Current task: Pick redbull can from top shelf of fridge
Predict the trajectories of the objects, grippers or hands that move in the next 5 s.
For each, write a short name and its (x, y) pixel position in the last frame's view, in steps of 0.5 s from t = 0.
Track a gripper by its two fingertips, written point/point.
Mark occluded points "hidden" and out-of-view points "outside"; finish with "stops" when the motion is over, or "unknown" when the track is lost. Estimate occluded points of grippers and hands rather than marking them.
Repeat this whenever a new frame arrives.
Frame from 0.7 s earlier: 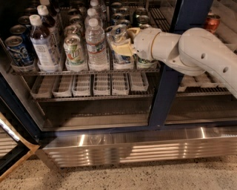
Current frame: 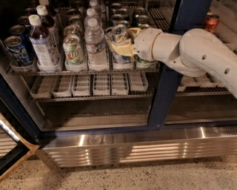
Red Bull can: (122, 45) (122, 45) (122, 45) (123, 45) (123, 45) (124, 44) (125, 44) (126, 45) (126, 45) (127, 45) (126, 47)
Red Bull can: (115, 43) (115, 44) (115, 44) (115, 44) (115, 45) (115, 46) (116, 47) (116, 47) stops

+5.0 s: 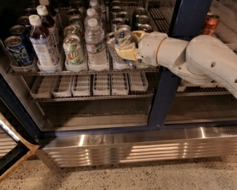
Red Bull can: (126, 47) (126, 47) (126, 47) (126, 47) (127, 47) (128, 48) (129, 48) (129, 49) (129, 48) (129, 50) (130, 51)
robot gripper: (115, 49)/(132, 32) (115, 49)/(132, 32) (115, 49)/(132, 32) (115, 49)/(132, 32) (115, 49)/(132, 33) (116, 49)/(133, 33) (117, 49)/(134, 33) (117, 50)/(134, 34) (117, 49)/(134, 33) (117, 51)/(134, 35) (117, 53)/(134, 37)

